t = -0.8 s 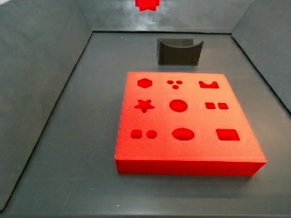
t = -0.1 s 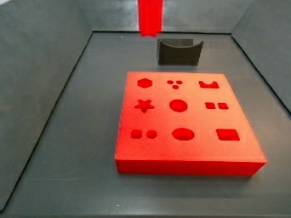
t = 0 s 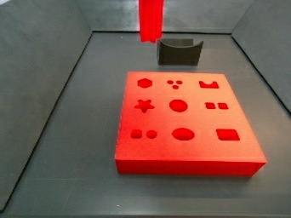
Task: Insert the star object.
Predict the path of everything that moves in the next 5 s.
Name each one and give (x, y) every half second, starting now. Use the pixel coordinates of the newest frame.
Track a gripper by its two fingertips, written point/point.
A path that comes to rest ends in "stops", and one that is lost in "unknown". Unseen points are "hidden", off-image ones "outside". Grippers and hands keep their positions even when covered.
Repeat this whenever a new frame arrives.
red star peg: (151, 20) (153, 26) (152, 33) (149, 52) (145, 70) (143, 83) (146, 84) (145, 87) (144, 89) hidden hidden
gripper: outside (159, 11)/(136, 7) (155, 25)/(137, 19) (157, 52)/(140, 45) (147, 70)/(131, 62) (145, 81)/(129, 73) (151, 82)/(134, 75) (150, 83)/(133, 75) (149, 86)/(132, 78) (147, 96)/(131, 88) (145, 109)/(130, 100)

